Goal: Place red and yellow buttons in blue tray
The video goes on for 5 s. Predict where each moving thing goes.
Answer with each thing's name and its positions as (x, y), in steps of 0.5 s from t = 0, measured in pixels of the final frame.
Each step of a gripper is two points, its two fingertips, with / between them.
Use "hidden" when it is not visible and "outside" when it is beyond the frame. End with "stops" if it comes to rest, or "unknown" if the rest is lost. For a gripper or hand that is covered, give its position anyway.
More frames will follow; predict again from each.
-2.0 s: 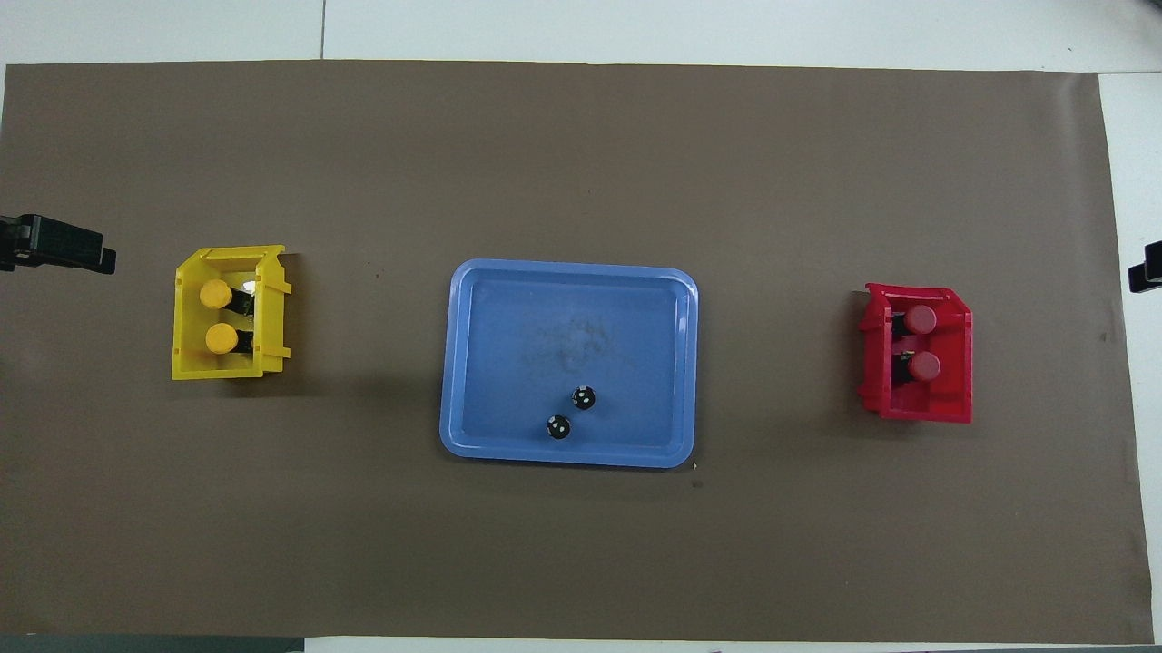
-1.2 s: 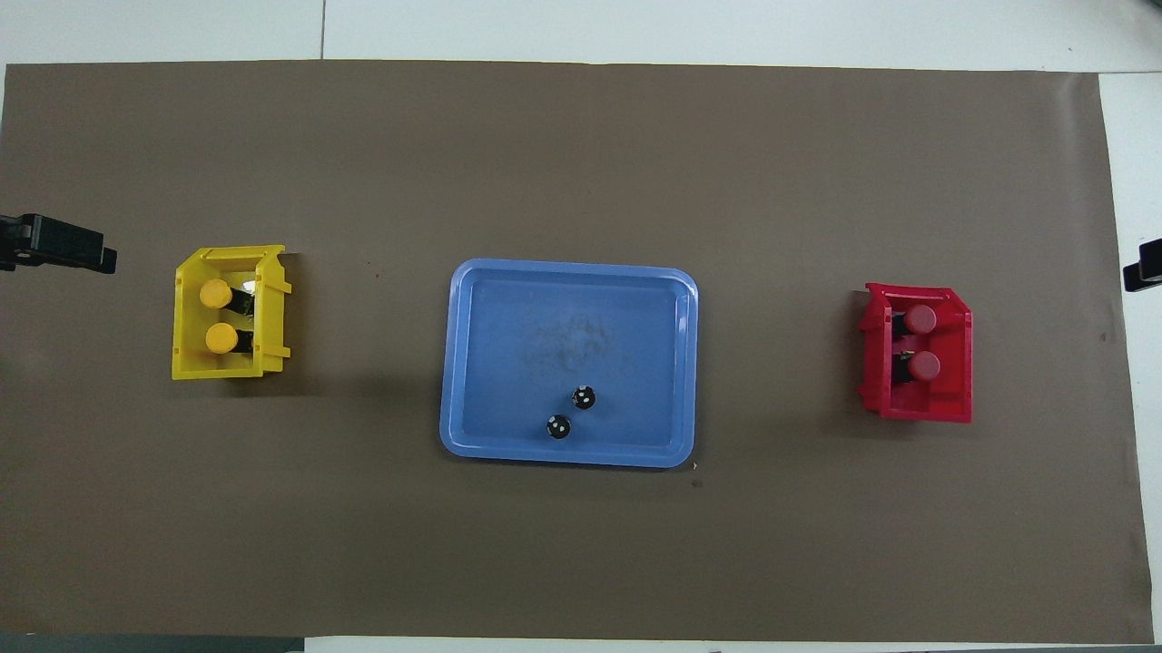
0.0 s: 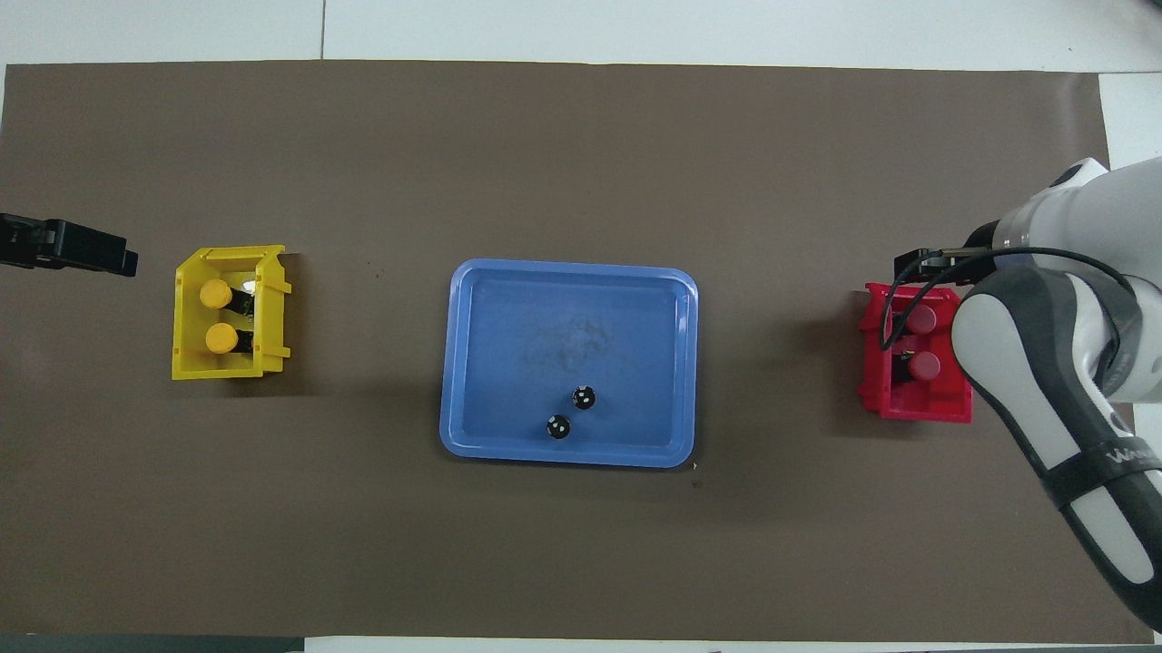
red button: (915, 321) (915, 321) (915, 321) (915, 321) (915, 321) (940, 299) (785, 253) hidden hidden hidden (588, 308)
robot's left gripper: (123, 262)/(29, 256) (100, 262)/(6, 259) (84, 288)/outside (83, 289)/outside (84, 292)/outside (81, 294)/outside (81, 292)/outside (81, 291)/outside (81, 291)/outside (100, 280)/(11, 287) (170, 287)/(112, 293)
robot's right gripper: (969, 269)/(910, 268) (948, 293)/(894, 293) (961, 296)/(911, 297) (957, 305)/(910, 306) (944, 311)/(913, 312) (977, 289)/(944, 292) (828, 234)/(791, 233) (599, 293)/(569, 289) (607, 300)/(578, 297) (656, 258)/(601, 249) (958, 270)/(895, 273)

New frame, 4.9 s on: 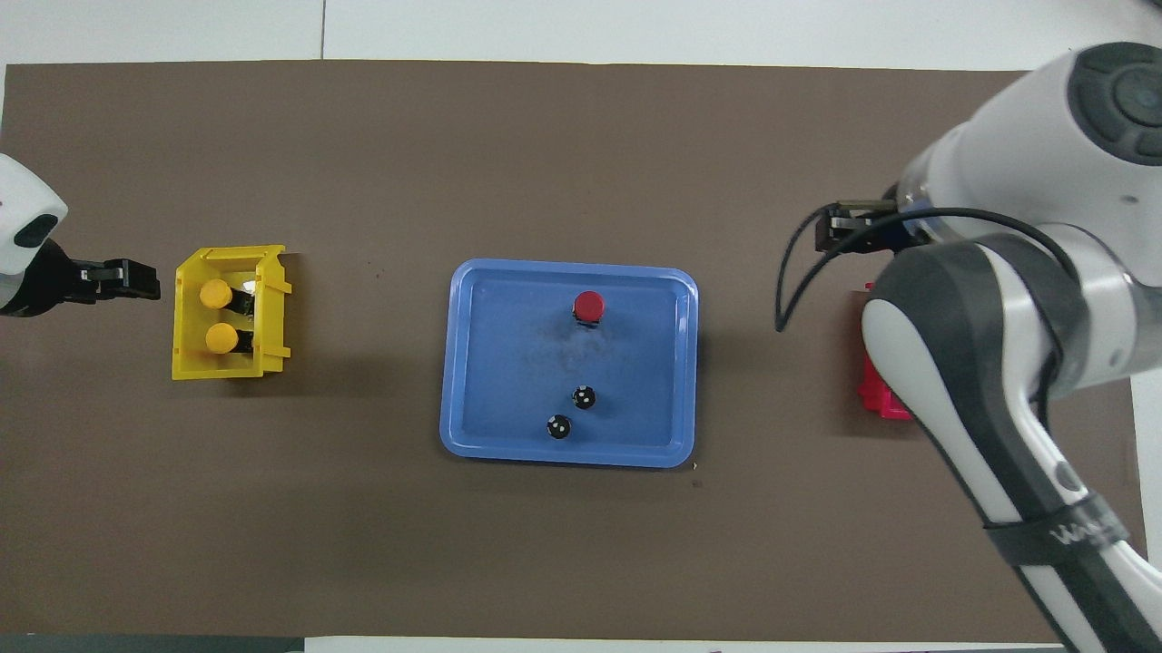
red button: hidden (919, 366) (919, 366) (919, 366) (919, 366) (923, 362) (953, 330) (907, 282) (848, 267) (800, 261) (712, 271)
yellow button: (225, 296) (225, 296) (225, 296) (225, 296) (225, 283) (250, 235) (439, 284) (510, 312) hidden (532, 317) (532, 317)
robot's left gripper: (151, 287)/(90, 293) (205, 274)/(153, 285) (228, 278)/(179, 290) (243, 283)/(197, 294) (228, 278)/(198, 284) (267, 214)/(231, 221) (451, 269)/(420, 277) (517, 296)/(489, 305) (540, 303)/(513, 313) (548, 286)/(489, 309) (370, 239)/(290, 258)
robot's right gripper: (901, 245)/(836, 243) (991, 326)/(937, 330) (970, 335)/(921, 338) (955, 344)/(907, 347) (947, 356)/(903, 359) (941, 358)/(911, 360) (996, 313)/(961, 317) (933, 261)/(894, 262) (865, 249)/(827, 246) (841, 245)/(804, 241) (718, 249)/(684, 243)

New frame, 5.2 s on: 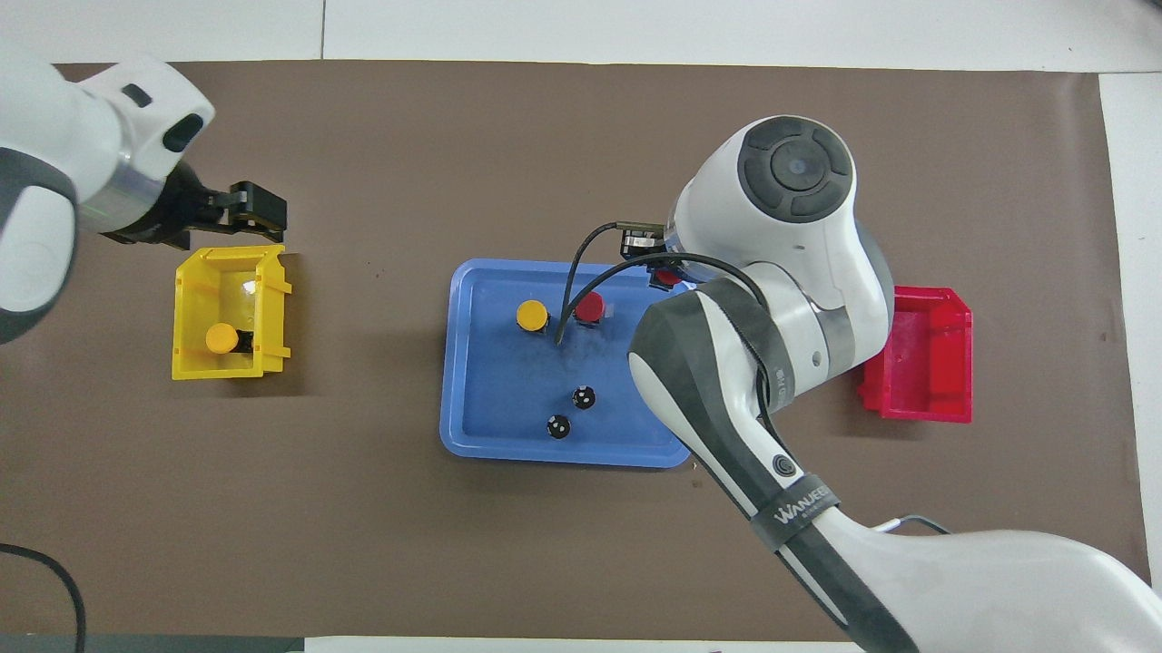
red button: (665, 278) (648, 314) (645, 325) stops
yellow button: (227, 339) (227, 339) (227, 339) (227, 339) (226, 339) (225, 338) (261, 297) (377, 279) (463, 300) (482, 311) (483, 311)
robot's left gripper: (270, 230)/(185, 238) (152, 238)/(83, 242) (213, 300)/(166, 303) (229, 328)/(183, 331) (235, 329)/(189, 332) (234, 329)/(205, 331) (200, 264)/(166, 268) (409, 261)/(378, 267) (482, 290)/(451, 294) (489, 300)/(460, 303) (489, 296)/(446, 302)
robot's right gripper: (689, 264)/(657, 260) (672, 304)/(642, 300) (670, 319)/(636, 315) (783, 242)/(713, 228) (1064, 249)/(959, 229) outside/(1113, 271) outside/(1098, 274) stops

